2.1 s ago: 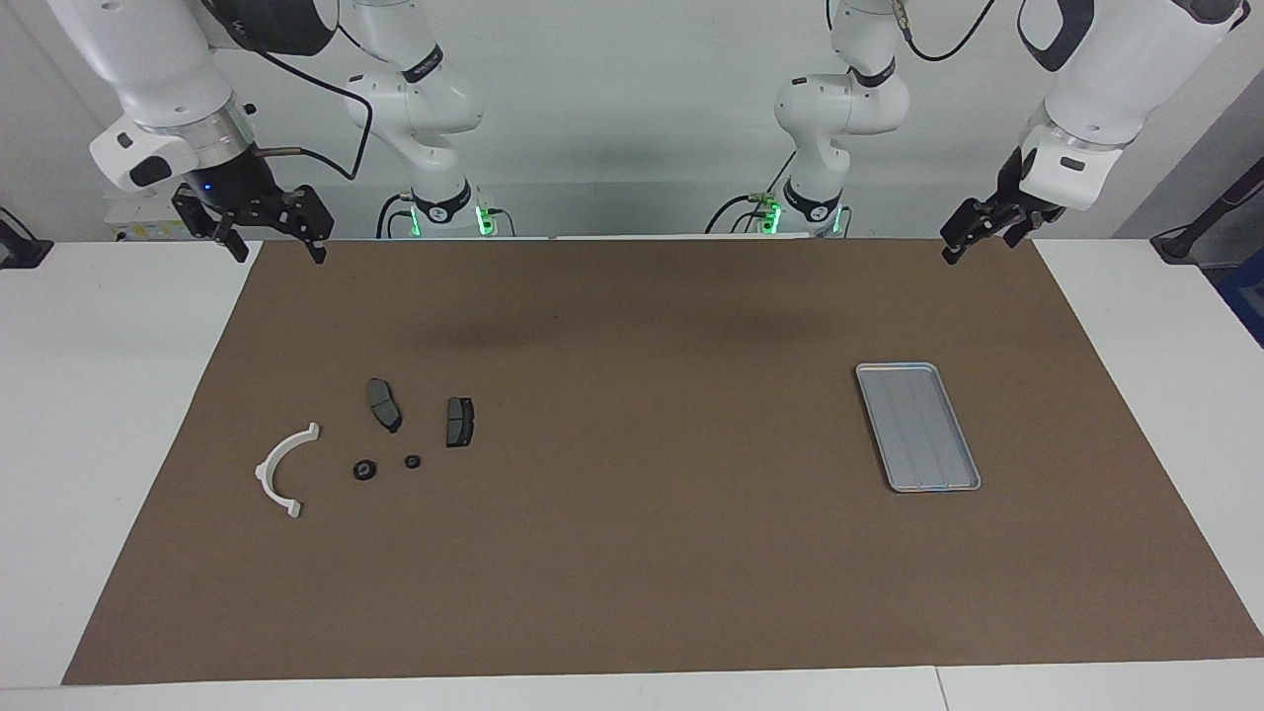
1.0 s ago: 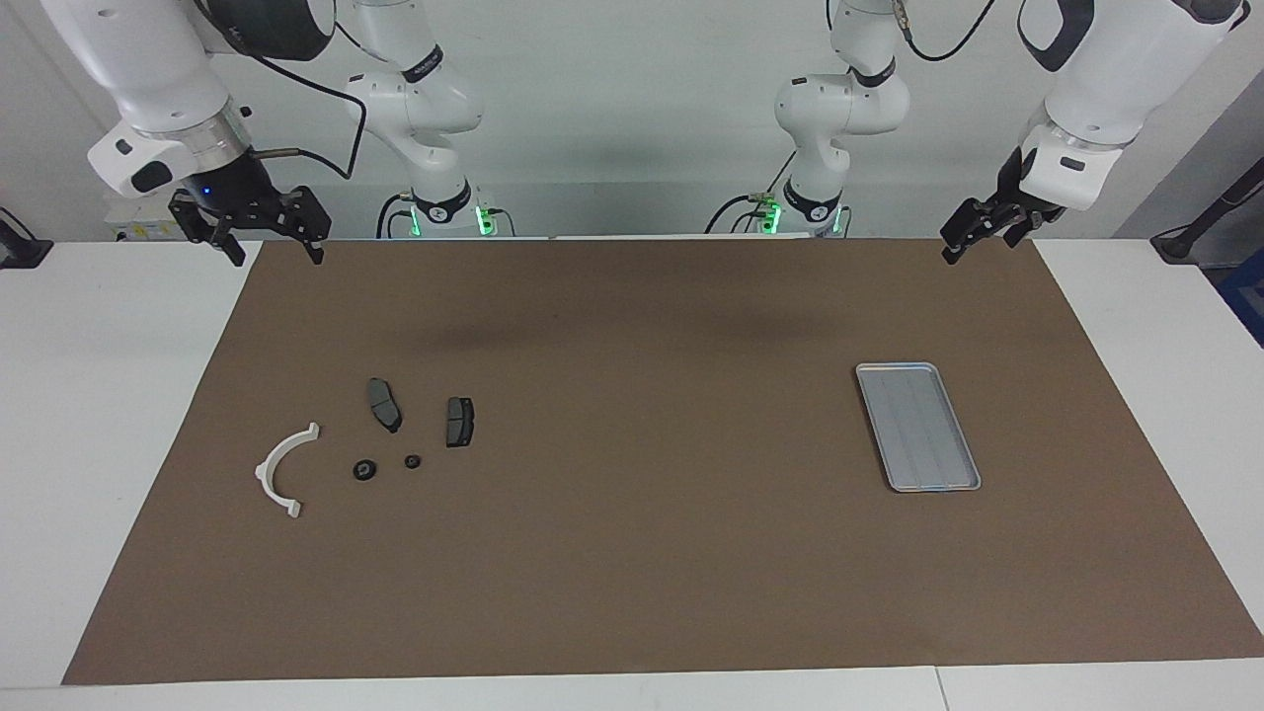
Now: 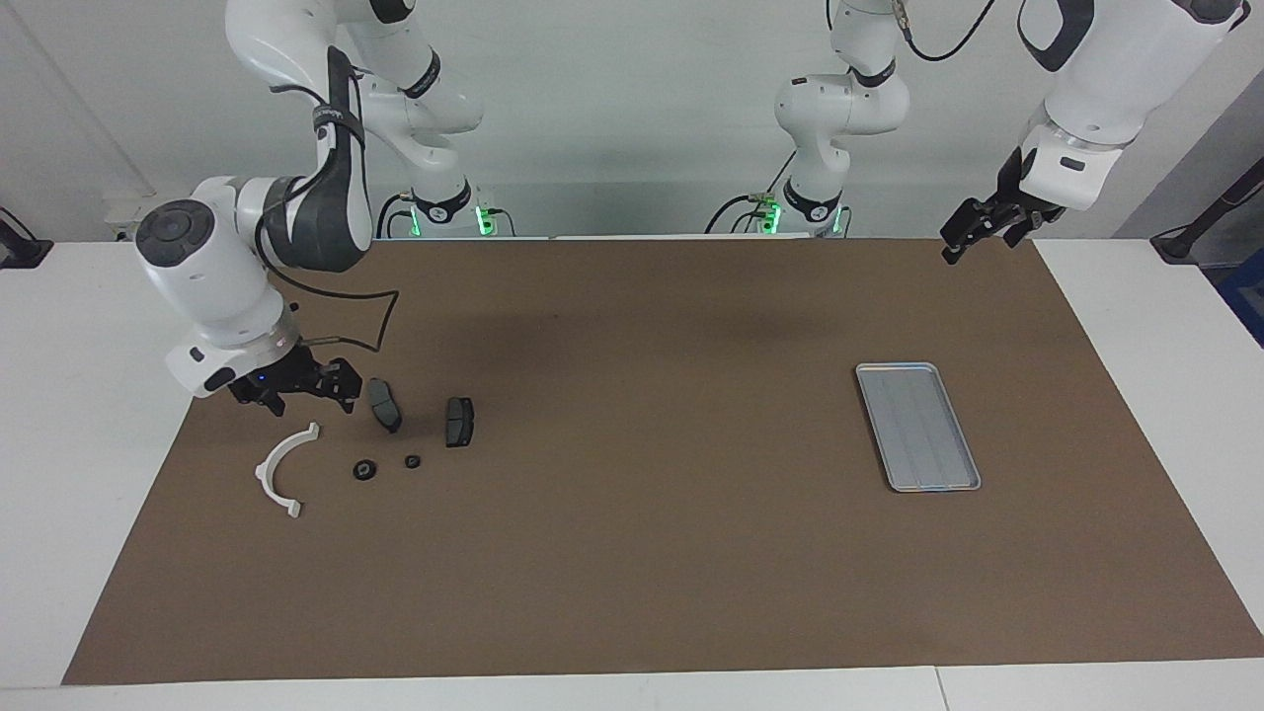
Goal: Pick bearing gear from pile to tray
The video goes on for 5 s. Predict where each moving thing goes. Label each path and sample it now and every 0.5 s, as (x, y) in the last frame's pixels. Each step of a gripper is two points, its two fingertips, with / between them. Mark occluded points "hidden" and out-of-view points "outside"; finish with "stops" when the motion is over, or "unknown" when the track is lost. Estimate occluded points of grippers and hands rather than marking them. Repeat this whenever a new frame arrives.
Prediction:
larger black bearing gear: (365, 470) (365, 470) (365, 470) (365, 470) (365, 470) (365, 470) (365, 470) (354, 465) (393, 439) (578, 390) (616, 397)
robot's right gripper: (284, 414)/(348, 411) (296, 454)/(358, 451) (307, 469)/(367, 466) (316, 471)/(375, 467) (326, 467)/(379, 463) (329, 466)/(381, 462) (332, 470)/(383, 466) (343, 471)/(365, 469) (403, 426)/(428, 425) (570, 391)/(592, 391) (607, 399)/(628, 399)

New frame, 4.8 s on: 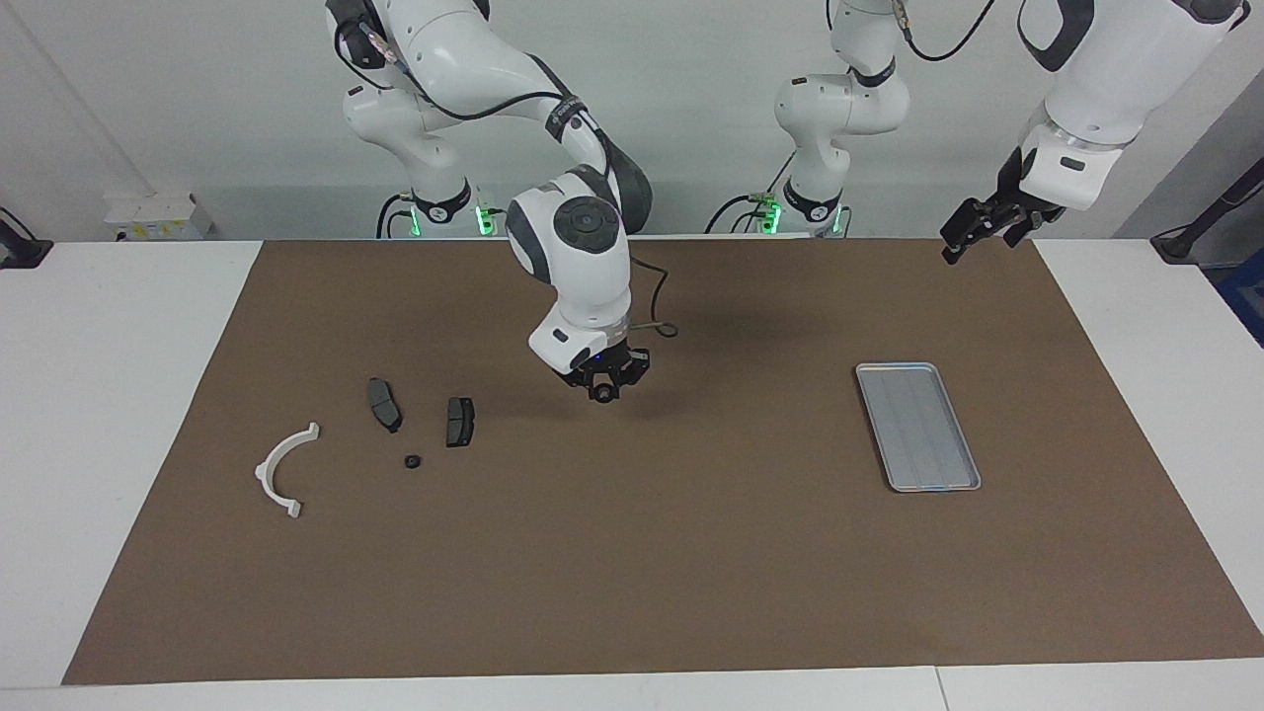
larger black bearing gear: (604, 393) (630, 402) (630, 413) stops
robot's left gripper: (953, 257)/(1010, 242) (953, 257)/(1010, 242) (953, 257)/(1010, 242) (953, 257)/(1010, 242) (953, 257)/(1009, 241) (911, 281)/(966, 266) (822, 324)/(867, 301) (715, 390)/(752, 360) (620, 419)/(659, 390) (619, 429)/(654, 400) (618, 428)/(644, 406)
robot's right gripper: (593, 396)/(614, 395) (622, 405)/(642, 405) (621, 415)/(640, 415) (600, 418)/(642, 418) (486, 447)/(540, 446) (377, 471)/(433, 465) (382, 472)/(436, 466) (378, 470)/(430, 463) (386, 466)/(432, 459) (389, 465)/(434, 458) (403, 464)/(421, 461)

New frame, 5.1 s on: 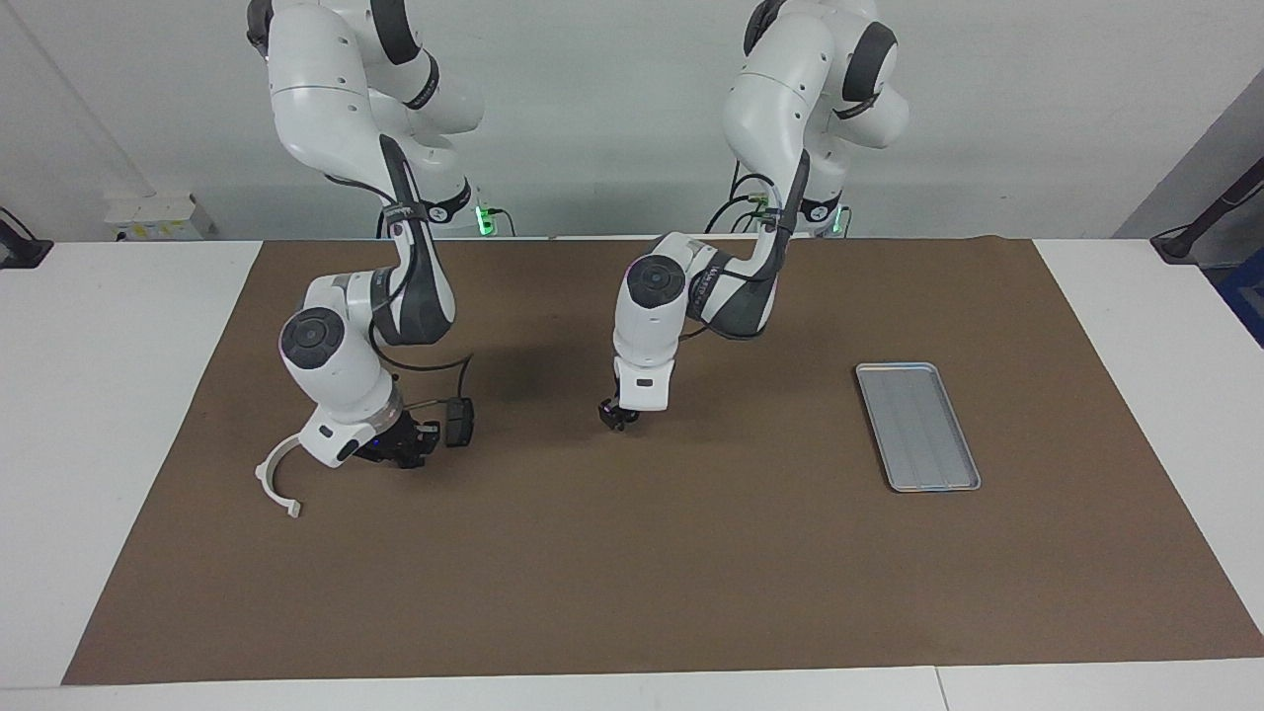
larger black bearing gear: (628, 415) (623, 415) (644, 416) (762, 395) (904, 376) (903, 391) stops
smaller black bearing gear: (413, 462) (406, 469) (392, 476) (419, 466) (521, 434) (631, 390) (651, 385) stops
robot's left gripper: (618, 428)/(645, 406) (623, 422)/(637, 410) (646, 427)/(659, 414) (769, 393)/(784, 382) (912, 384)/(927, 378) (899, 397)/(915, 393) (894, 403)/(910, 398) (889, 404)/(917, 396) (876, 399)/(918, 384) (763, 393)/(806, 370) (648, 386)/(693, 365)
robot's right gripper: (405, 464)/(419, 462) (399, 471)/(413, 468) (382, 478)/(397, 476) (389, 478)/(404, 476) (531, 429)/(546, 430) (630, 389)/(643, 391) (647, 388)/(659, 389) (633, 388)/(668, 391) (605, 397)/(661, 402) (455, 431)/(521, 423) (321, 380)/(395, 374)

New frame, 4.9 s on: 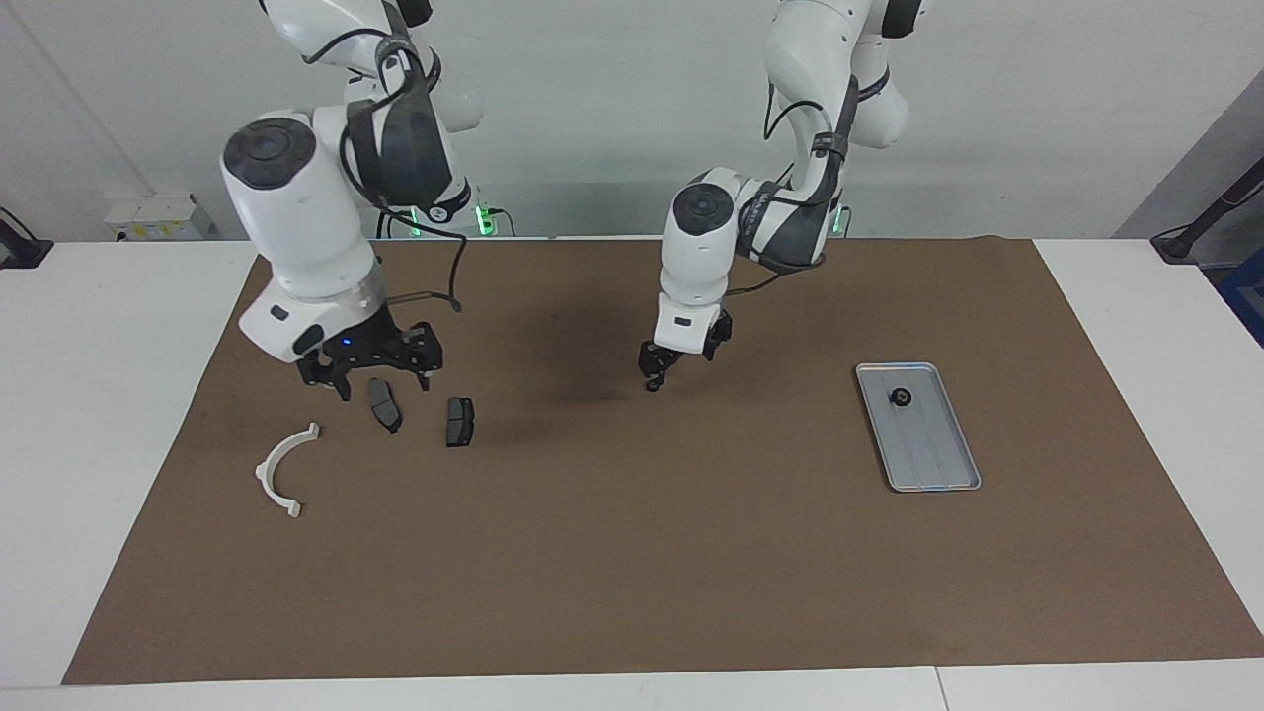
smaller black bearing gear: (652, 385) (652, 385) (652, 385) (652, 385) (652, 385) (652, 385) (664, 388) (736, 397) (881, 413) (918, 434) (927, 443)
robot's left gripper: (661, 382)/(706, 360) (635, 400)/(678, 379) (629, 392)/(671, 371) (632, 395)/(670, 376) (634, 397)/(672, 378) (642, 394)/(663, 384) (654, 389)/(664, 383) (742, 402)/(752, 395) (878, 418)/(889, 413) (917, 439)/(928, 434) (928, 450)/(939, 446)
robot's right gripper: (348, 394)/(420, 385) (297, 339)/(369, 334) (318, 288)/(390, 286) (273, 280)/(350, 278) (261, 276)/(339, 274) (276, 270)/(350, 267) stops

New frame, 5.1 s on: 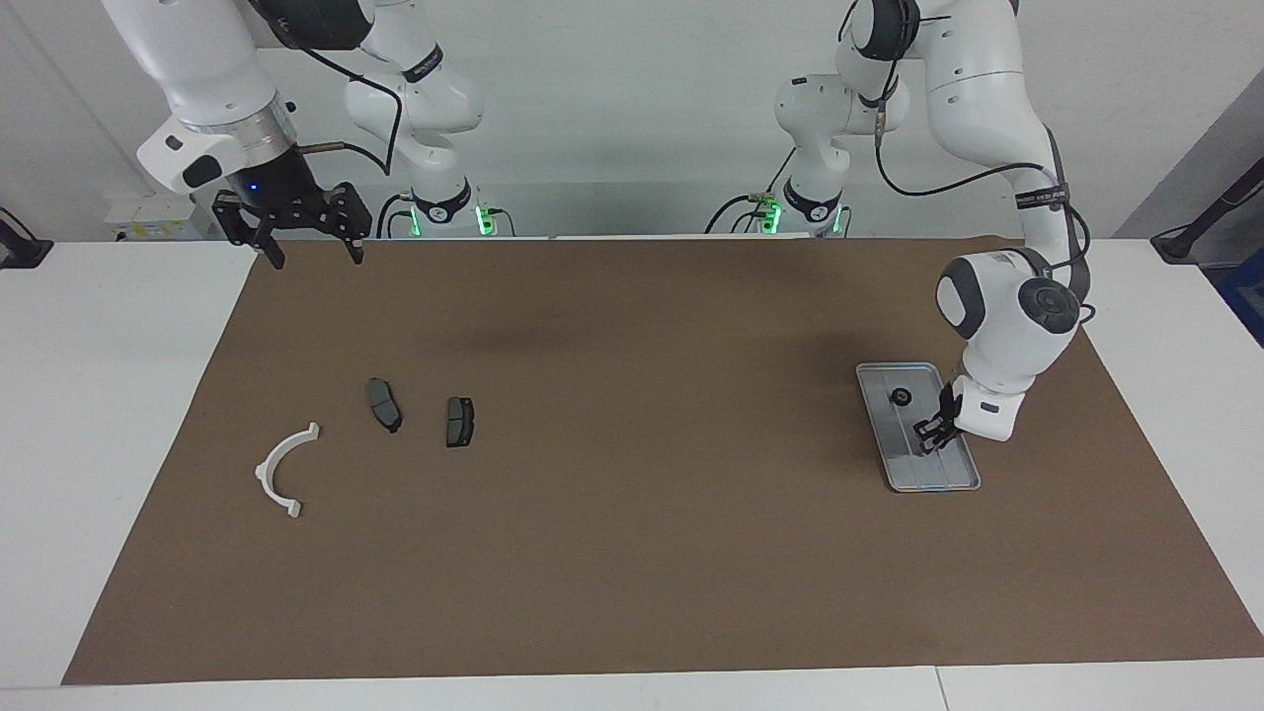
robot's left gripper: (928, 450)/(939, 446) (924, 451)/(935, 446) (912, 448)/(953, 430) (955, 389)/(999, 368) (965, 300)/(1013, 283) (967, 295)/(1021, 287) (955, 320)/(1011, 314) (950, 316)/(1007, 310) (953, 316)/(1011, 310) (958, 307)/(1017, 302) (958, 300)/(1017, 295)

